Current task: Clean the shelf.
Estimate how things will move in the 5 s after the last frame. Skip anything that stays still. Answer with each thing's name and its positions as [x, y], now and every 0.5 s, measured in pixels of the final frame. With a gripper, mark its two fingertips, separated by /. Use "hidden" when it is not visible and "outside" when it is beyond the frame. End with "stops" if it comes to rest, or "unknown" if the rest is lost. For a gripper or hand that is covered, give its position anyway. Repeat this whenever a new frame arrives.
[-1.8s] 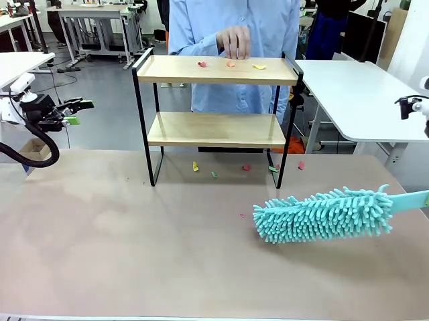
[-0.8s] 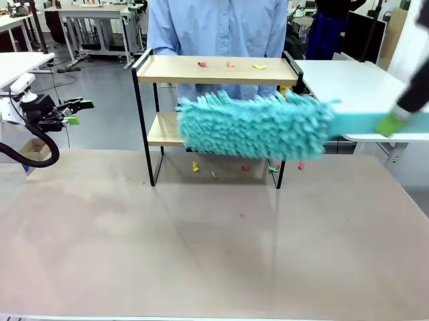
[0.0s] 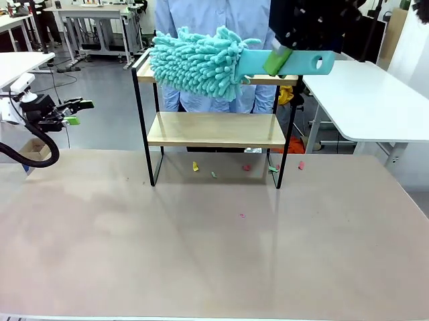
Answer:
teal microfiber duster: [225, 64] [221, 58] [178, 25] [162, 37] [152, 39] [151, 50] [152, 59] [178, 60] [218, 60] [251, 58] [285, 57]
red paper scrap: hidden hidden [202, 64] [202, 64] [202, 64] [202, 64] [202, 64] [211, 64] [228, 74] [249, 100] [269, 125]
orange paper scrap: hidden hidden [230, 64] [230, 64] [230, 64] [230, 64] [230, 64] [230, 64] [240, 80] [264, 120] [288, 159]
robot's right gripper: [275, 73]/[269, 71] [274, 69]/[267, 67] [192, 38]/[184, 35] [161, 50]/[154, 48] [146, 51]/[140, 49] [148, 70]/[142, 69] [148, 72]/[141, 71] [169, 76]/[164, 75] [231, 80]/[226, 78] [291, 84]/[286, 83] [291, 83]/[285, 82]

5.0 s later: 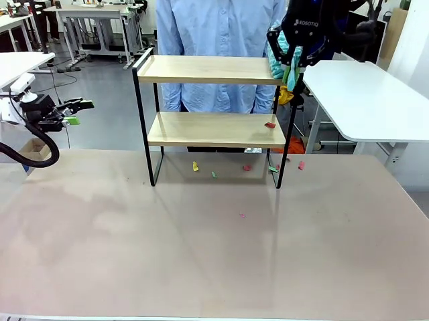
teal microfiber duster: [285, 57] [279, 33] [256, 29] [223, 69] [271, 154] [305, 203] [310, 215] stops
yellow paper scrap: hidden hidden [255, 128] [239, 135] stops
robot's right gripper: [291, 83]/[285, 82] [303, 47]/[297, 46] [291, 40]/[287, 38] [305, 82]/[304, 83] [351, 148]/[351, 151] [384, 192]/[384, 195] stops

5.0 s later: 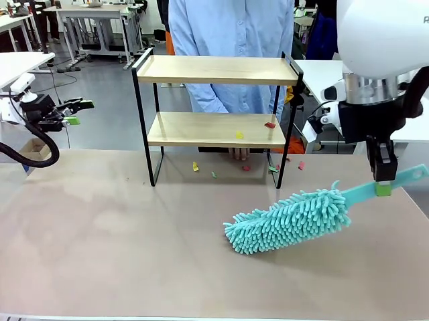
teal microfiber duster: [310, 215] [278, 202] [246, 188] [220, 179] [204, 177] [188, 175] [178, 171] [175, 167] [174, 169] [176, 174] [211, 176]
robot's right gripper: [382, 193]/[383, 196] [380, 192]/[380, 195] [316, 185]/[314, 189] [243, 188]/[238, 190] [238, 189]/[233, 191] [211, 193]/[206, 195] [184, 193]/[179, 194] [175, 187]/[170, 187] [172, 201]/[168, 201] [173, 201]/[169, 201] [209, 200]/[205, 200]

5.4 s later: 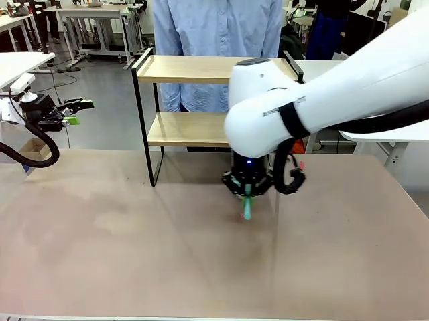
teal microfiber duster: [246, 177] [275, 177] [272, 177] [255, 174] [258, 191] [299, 196] [314, 189] [316, 186] [307, 171] [296, 152] [285, 133]
robot's left gripper: [78, 122]/[92, 106] [78, 122]/[92, 106] [78, 122]/[92, 106] [78, 122]/[92, 106] [78, 122]/[92, 106] [78, 122]/[92, 106] [78, 122]/[92, 106] [78, 122]/[92, 106] [78, 122]/[92, 106] [49, 111]/[68, 93] [32, 112]/[55, 94]
robot's right gripper: [248, 206]/[243, 206] [284, 205]/[279, 205] [281, 206]/[277, 206] [277, 199]/[272, 200] [300, 208]/[296, 210] [378, 201]/[375, 203] [417, 180]/[414, 183] [415, 182]/[412, 185] [415, 182]/[412, 185] [424, 144]/[422, 147] [372, 120]/[373, 122]

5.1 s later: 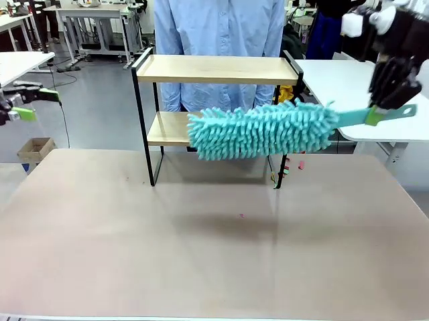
teal microfiber duster: [283, 130] [258, 152] stops
robot's left gripper: [35, 119]/[57, 100] [47, 134]/[65, 117] [49, 132]/[67, 115] [86, 152]/[103, 135] [136, 158]/[146, 143] [167, 168]/[170, 153] [185, 173]/[186, 158] [203, 165]/[203, 152] [212, 161]/[213, 154] stops
robot's right gripper: [363, 125]/[364, 127] [336, 142]/[338, 145] [340, 138]/[343, 141] stops

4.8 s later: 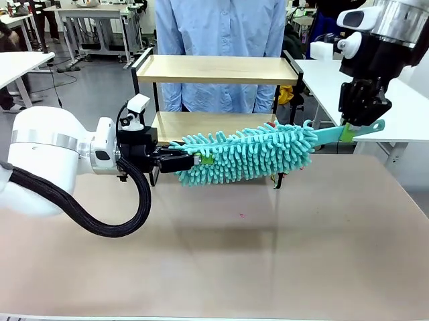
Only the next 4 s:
teal microfiber duster: [260, 150] [260, 151] [261, 152] [261, 152] [244, 121] [228, 90] [177, 76] [118, 66] [59, 56]
robot's left gripper: [215, 160]/[215, 157] [214, 160]/[215, 157] [214, 160]/[215, 157] [214, 160]/[215, 157] [214, 160]/[215, 157] [191, 115]/[191, 113] [138, 41]/[137, 41] [57, 22]/[54, 22] [27, 49]/[21, 49]
robot's right gripper: [340, 139]/[342, 142] [336, 128]/[352, 143] [349, 92]/[362, 106] [428, 21]/outside outside stops

